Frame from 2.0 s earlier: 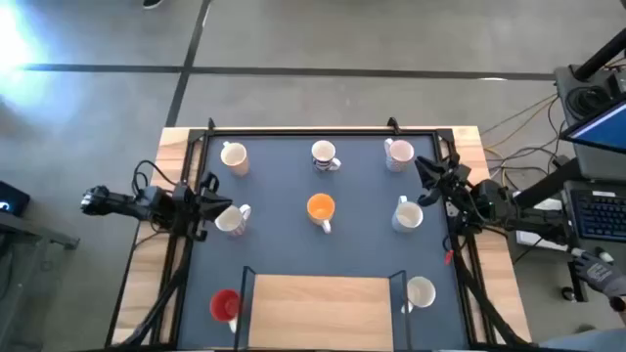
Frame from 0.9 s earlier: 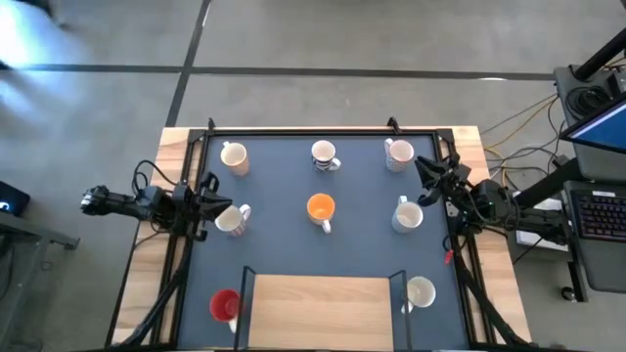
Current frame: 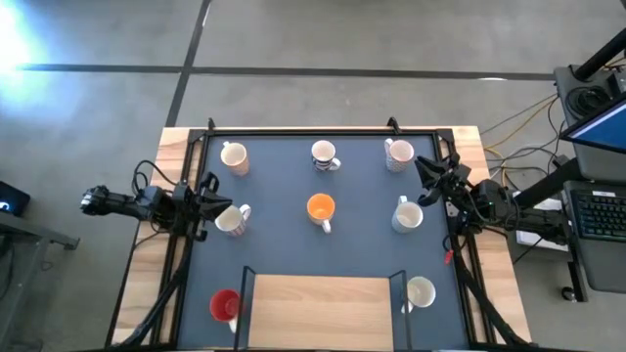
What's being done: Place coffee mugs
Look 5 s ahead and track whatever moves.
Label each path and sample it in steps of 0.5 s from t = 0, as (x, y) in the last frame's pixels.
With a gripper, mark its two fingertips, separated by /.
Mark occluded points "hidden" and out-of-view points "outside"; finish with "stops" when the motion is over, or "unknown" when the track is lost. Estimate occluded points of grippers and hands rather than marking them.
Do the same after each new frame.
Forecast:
robot's left gripper: (232, 202)/(232, 203) (232, 202)/(232, 203) (232, 202)/(232, 203) (232, 202)/(232, 203) (232, 202)/(232, 203) (231, 200)/(231, 200) (223, 176)/(223, 176) (230, 170)/(231, 170) (218, 172)/(218, 173) (227, 175)/(227, 175) (233, 166)/(237, 168)

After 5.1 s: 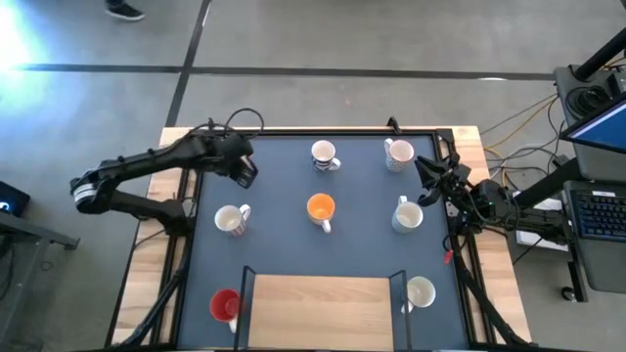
cream mug: hidden (235, 158) (235, 158) hidden (258, 183) (267, 209) (267, 235) (267, 262) (268, 272) (268, 281) (268, 283)
robot's left gripper: (235, 165)/(240, 168) (240, 158)/(246, 162) (246, 163)/(246, 164) (246, 167)/(247, 167) (260, 188)/(260, 188) (267, 220)/(267, 220) (281, 251)/(281, 251) (277, 280)/(278, 280) (276, 290)/(277, 291) (275, 298)/(275, 300) (278, 295)/(279, 298)

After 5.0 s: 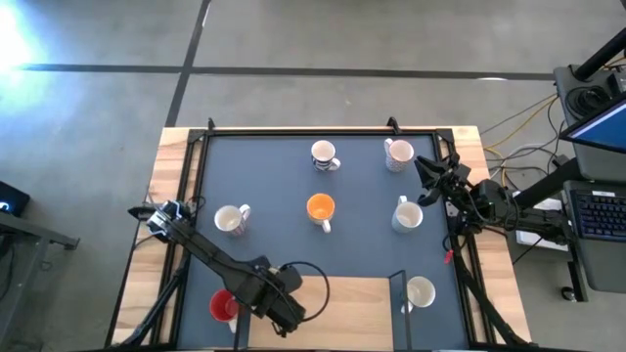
red and white mug: (227, 306) (227, 306) (227, 306) (227, 306) (227, 306) (227, 306) (226, 305) (226, 304) (223, 298) (219, 284) (223, 267)
robot's left gripper: (278, 295)/(279, 298) (274, 276)/(277, 282) (233, 270)/(237, 275) (203, 300)/(203, 307) (206, 312)/(205, 320) (212, 312)/(208, 322) (215, 311)/(210, 320) (217, 315)/(215, 319) (217, 317)/(217, 317) (209, 304)/(209, 304) (214, 277)/(214, 277)

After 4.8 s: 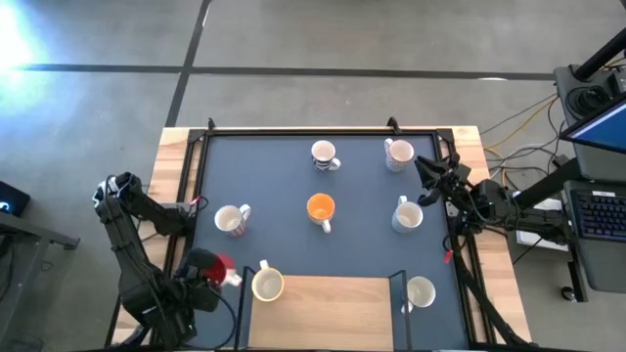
red and white mug: (218, 271) (230, 260) (243, 249) (255, 281) (261, 306) (266, 321) (263, 328) (265, 325) (263, 325) stops
robot's left gripper: (212, 288)/(212, 288) (221, 270)/(221, 271) (236, 265)/(236, 265) (244, 300)/(243, 300) (249, 325)/(249, 326) (255, 346)/(255, 347) stops

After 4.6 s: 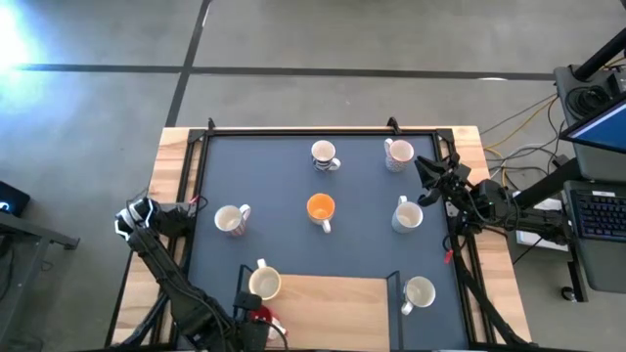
robot's left gripper: (256, 344)/(256, 345) (255, 346)/(255, 347) (255, 344)/(253, 349) (255, 347)/outside (266, 331)/(265, 338) (270, 283)/(270, 289) (255, 260)/(257, 265) (229, 251)/(232, 255) (231, 266)/(233, 270) (239, 285)/(241, 290) (230, 282)/(232, 286)

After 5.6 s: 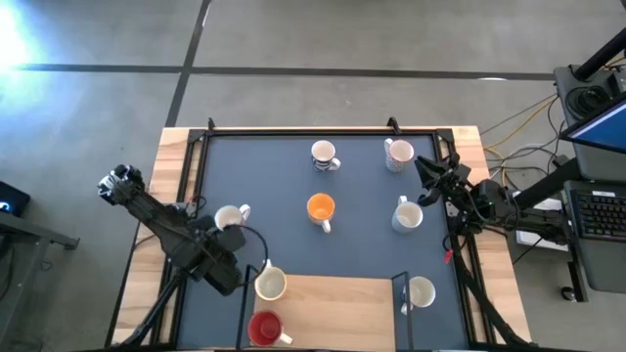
white mug with red print: (231, 220) (231, 220) (231, 220) (234, 217) (257, 221) (284, 227) (312, 234) (312, 257) (311, 280) (311, 302) (312, 315)
robot's left gripper: (225, 246)/(230, 254) (229, 225)/(234, 232) (234, 226)/(238, 233) (239, 227)/(239, 228) (254, 214)/(254, 214) (283, 212)/(283, 212) (310, 246)/(310, 246) (317, 275)/(317, 275) (307, 305)/(307, 305) (308, 317)/(308, 317) (305, 332)/(305, 332)

